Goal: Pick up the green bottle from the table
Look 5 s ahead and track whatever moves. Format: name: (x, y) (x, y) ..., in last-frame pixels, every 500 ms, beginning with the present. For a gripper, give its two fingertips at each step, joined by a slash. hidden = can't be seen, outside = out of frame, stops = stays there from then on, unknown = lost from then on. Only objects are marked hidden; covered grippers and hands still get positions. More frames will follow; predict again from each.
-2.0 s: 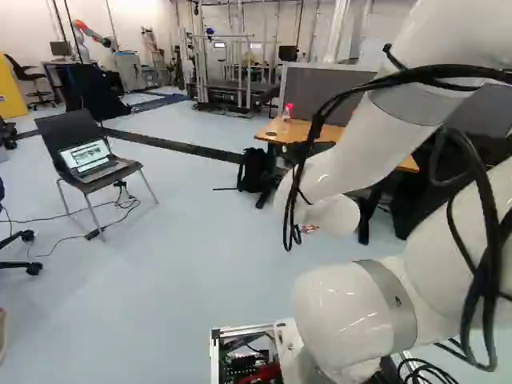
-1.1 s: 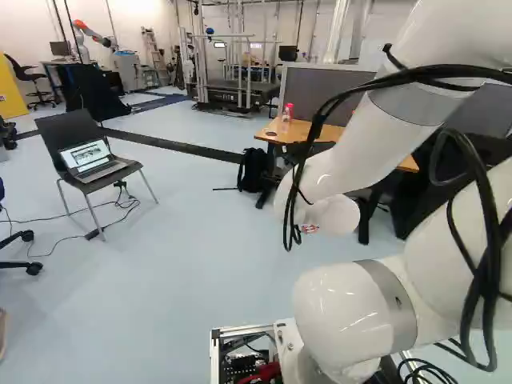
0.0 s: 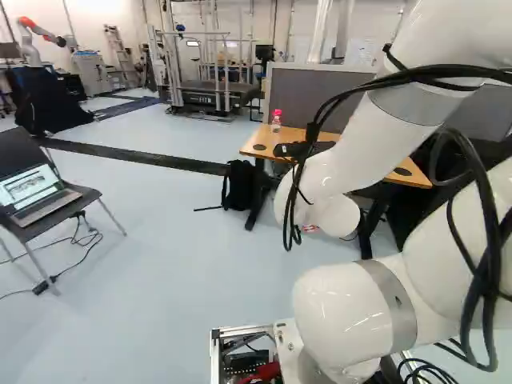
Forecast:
green bottle with orange cap: hidden (324, 133) (293, 137) (269, 144) (261, 149) (261, 149) (261, 149) (261, 149) (261, 149) (261, 149) hidden
robot's right gripper: (262, 171)/(297, 170) (262, 171)/(297, 170) (262, 171)/(297, 170) (262, 171)/(297, 170) (262, 171)/(297, 170) (261, 169)/(296, 168) (258, 163)/(291, 162) (254, 157)/(285, 156) (248, 152)/(278, 151) (244, 147)/(272, 146) (241, 146)/(268, 145)

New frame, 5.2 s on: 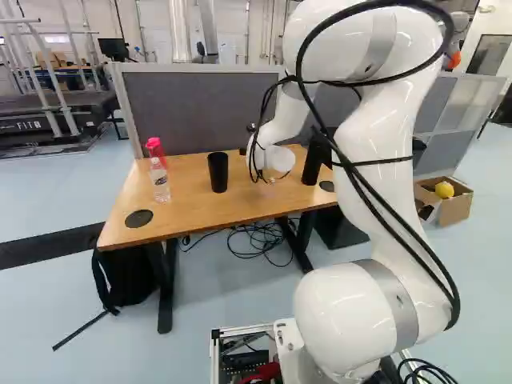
robot's right gripper: (241, 147)/(267, 146) (244, 150)/(269, 149) (250, 149)/(266, 149) (258, 149)/(258, 149) (259, 146)/(260, 146) (261, 143)/(262, 143) (264, 139)/(265, 139) (265, 141)/(266, 141) (267, 143)/(267, 143) (270, 149)/(271, 149) (274, 159)/(275, 159)

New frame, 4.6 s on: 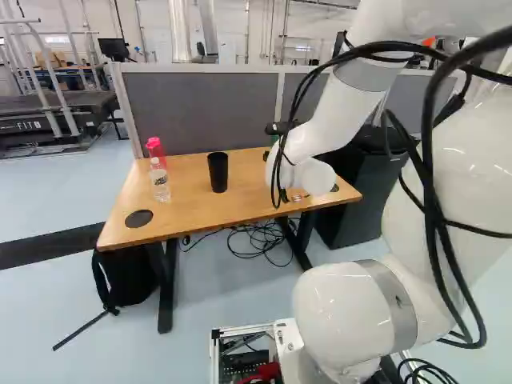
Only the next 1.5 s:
green bottle with orange cap: (280, 146) (285, 157) (288, 165) (289, 167)
robot's right gripper: (271, 151)/(271, 151) (275, 161)/(275, 161) (277, 168)/(278, 168) (277, 169)/(278, 169)

